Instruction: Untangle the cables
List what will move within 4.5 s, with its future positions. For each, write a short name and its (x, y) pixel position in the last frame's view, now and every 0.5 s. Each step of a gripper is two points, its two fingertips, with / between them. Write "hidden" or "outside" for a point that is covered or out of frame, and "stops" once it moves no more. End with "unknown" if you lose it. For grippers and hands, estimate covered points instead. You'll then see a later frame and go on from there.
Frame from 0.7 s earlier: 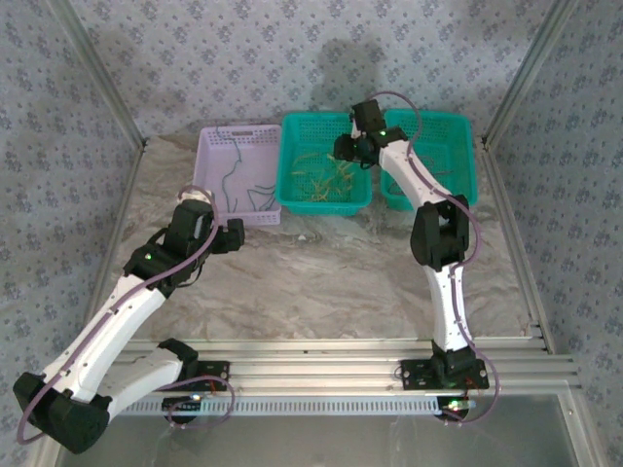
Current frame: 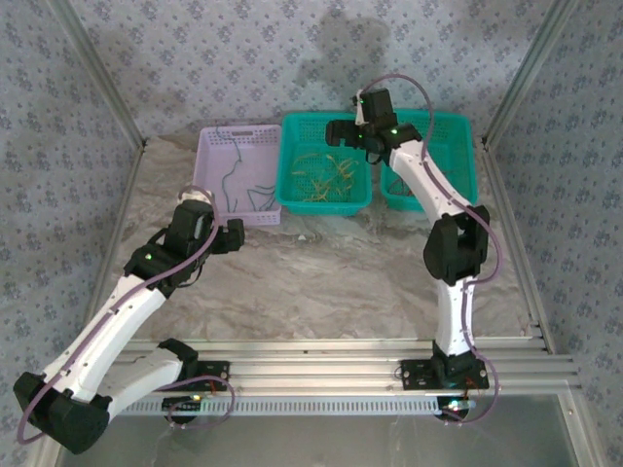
robot's left gripper: (195, 228)/(234, 225) (187, 228)/(227, 223) (182, 232)/(222, 224) (181, 235)/(219, 225) (180, 236)/(218, 225) (180, 236)/(218, 227) (170, 246)/(206, 238) (168, 239)/(202, 233) (166, 230)/(200, 223) (168, 229)/(201, 222)
robot's right gripper: (332, 133)/(365, 135) (349, 139)/(383, 140) (403, 158)/(437, 169) (437, 196)/(474, 208) (419, 216)/(454, 219) stops

